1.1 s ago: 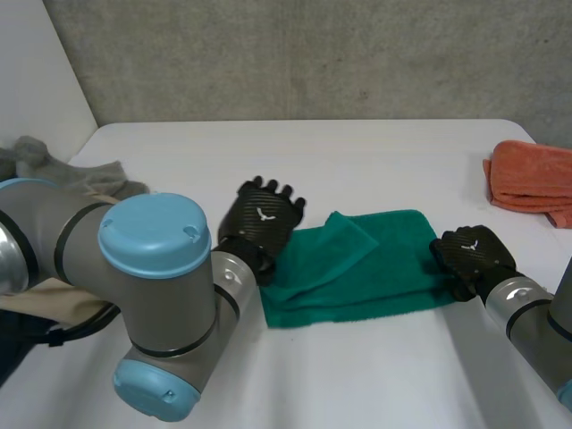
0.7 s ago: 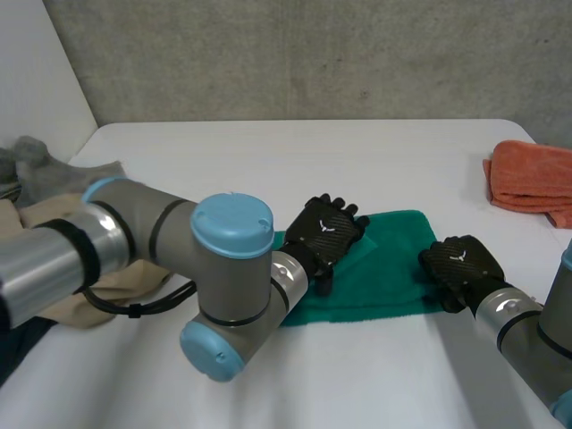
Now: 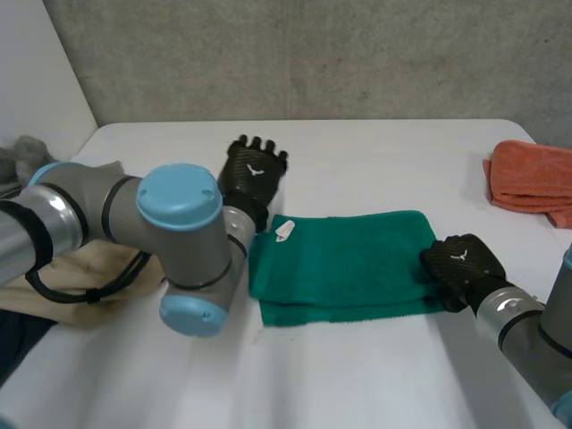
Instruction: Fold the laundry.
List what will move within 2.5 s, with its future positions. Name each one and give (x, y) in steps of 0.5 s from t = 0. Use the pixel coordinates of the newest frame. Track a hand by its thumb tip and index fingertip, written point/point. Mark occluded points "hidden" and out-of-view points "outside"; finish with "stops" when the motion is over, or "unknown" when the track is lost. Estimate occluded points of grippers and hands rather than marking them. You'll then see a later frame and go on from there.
green towel: (347, 268) (344, 272) (342, 276) (340, 280) stops
left robot hand: (264, 225)/(283, 156) (283, 245)/(305, 169) (303, 265)/(327, 182) (312, 298)/(332, 213) (298, 269)/(337, 173) (316, 278)/(392, 169)
right robot hand: (440, 296)/(424, 259) (415, 294)/(395, 243) (391, 291)/(367, 227) (377, 295)/(348, 222) (382, 319)/(338, 244) (368, 334)/(324, 254)

